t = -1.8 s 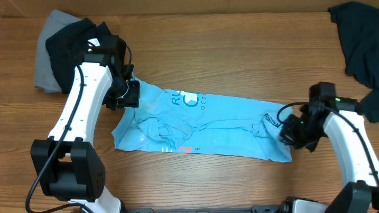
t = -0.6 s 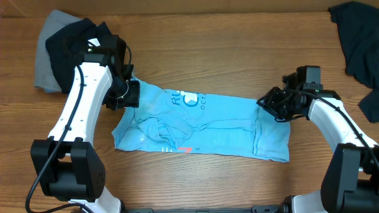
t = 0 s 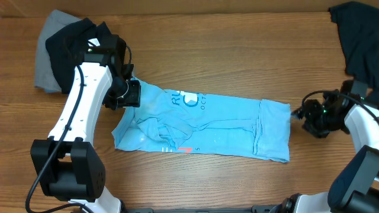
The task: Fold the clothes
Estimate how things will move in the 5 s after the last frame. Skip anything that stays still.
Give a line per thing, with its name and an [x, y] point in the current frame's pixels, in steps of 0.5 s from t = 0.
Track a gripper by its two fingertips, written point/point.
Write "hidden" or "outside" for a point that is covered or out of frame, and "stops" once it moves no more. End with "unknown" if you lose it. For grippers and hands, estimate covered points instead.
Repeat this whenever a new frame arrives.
light blue printed T-shirt: [199, 123] [199, 123] [224, 120] [223, 120] [215, 121] [220, 121] [214, 121] stops
robot's right gripper: [291, 116]/[301, 127] [276, 128]/[279, 131] [305, 118]/[305, 118] [291, 110]/[292, 111] [258, 115]/[259, 115] [292, 113]/[293, 113] [259, 113]/[266, 114] [243, 117]/[262, 119] [248, 102]/[251, 104] [243, 120]/[260, 125] [248, 136]/[255, 137]

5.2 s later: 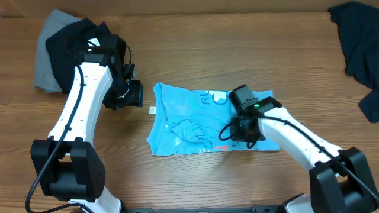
light blue printed T-shirt: [212, 121] [211, 122] [211, 122] [211, 122] [213, 122] [213, 122] [212, 123] [204, 126] [197, 126] [189, 121] [184, 118]
robot's left gripper: [124, 106]/[141, 105] [123, 106]/[142, 105] [123, 106]/[143, 105] [126, 107]/[147, 105] [131, 104]/[152, 102] [146, 113]/[165, 111] [158, 116]/[177, 115] [174, 126]/[174, 126] [134, 102]/[134, 102] [200, 108]/[213, 110] [169, 109]/[189, 116]
robot's right gripper: [241, 137]/[241, 137] [237, 139]/[254, 140] [255, 123]/[269, 128] [262, 132]/[272, 138] [272, 134]/[283, 141] [276, 111]/[289, 120] [275, 111]/[288, 120] [275, 112]/[288, 120] [275, 111]/[288, 119] stops

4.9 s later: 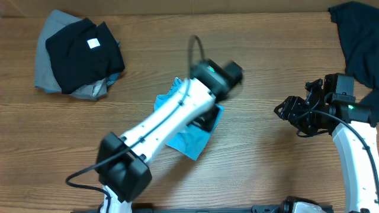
light blue printed T-shirt: [184, 118] [184, 118] [184, 118] [187, 116] [186, 117] [186, 119] [187, 120] [187, 122] [192, 128] [196, 133] [198, 136]
robot's left gripper: [181, 118]/[200, 126] [139, 96]/[154, 96] [119, 85]/[140, 84] [117, 87]/[139, 86] [115, 87]/[138, 86] [115, 87]/[138, 86] [114, 83]/[139, 82] [114, 82]/[140, 81] [114, 81]/[140, 79] stops
robot's right gripper: [275, 111]/[289, 119] [224, 100]/[236, 100] [193, 95]/[201, 97] [238, 92]/[241, 95] [208, 106]/[219, 109] [202, 122]/[202, 122] [227, 155]/[234, 156] [209, 129]/[223, 128] [220, 149]/[220, 149] [219, 144]/[233, 143] [214, 158]/[215, 158]

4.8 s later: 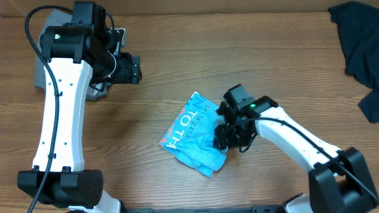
light blue printed T-shirt: [197, 134] [200, 139] [201, 143] [202, 143] [203, 143] [189, 128] [152, 87] [115, 47] [86, 54] [75, 61] [78, 61]
robot's left gripper: [114, 78]/[140, 77] [114, 78]/[140, 77] [113, 80]/[141, 79] [149, 112]/[172, 111] [165, 135]/[186, 130] [201, 143]/[216, 133] [201, 137]/[202, 136] [123, 36]/[124, 34] [39, 81]/[42, 56] [41, 100]/[47, 77] [53, 66]/[75, 58]
robot's right gripper: [215, 147]/[226, 145] [223, 174]/[223, 174] [229, 164]/[239, 164] [215, 146]/[219, 146] [219, 149]/[223, 151] [219, 149]/[223, 151] [228, 146]/[232, 148] [238, 120]/[243, 123] [238, 123]/[244, 126] [239, 121]/[245, 124] [246, 96]/[250, 98]

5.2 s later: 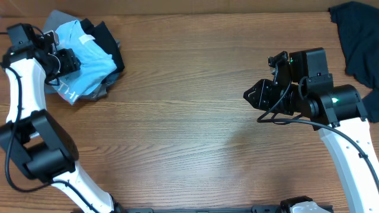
robot's left gripper: [63, 70]/[79, 63] [58, 74]/[83, 61] [52, 86]/[94, 82] [53, 108]/[99, 105] [53, 108]/[99, 104] [53, 108]/[99, 105] [53, 108]/[99, 105] [53, 108]/[99, 105] [58, 107]/[103, 106] [58, 92]/[108, 101] [93, 131]/[130, 137]
robot's right gripper: [245, 97]/[250, 98] [245, 94]/[249, 94] [266, 94]/[277, 91] [272, 122]/[305, 109] [274, 102]/[313, 86] [249, 135]/[279, 116] [247, 133]/[273, 121] stops

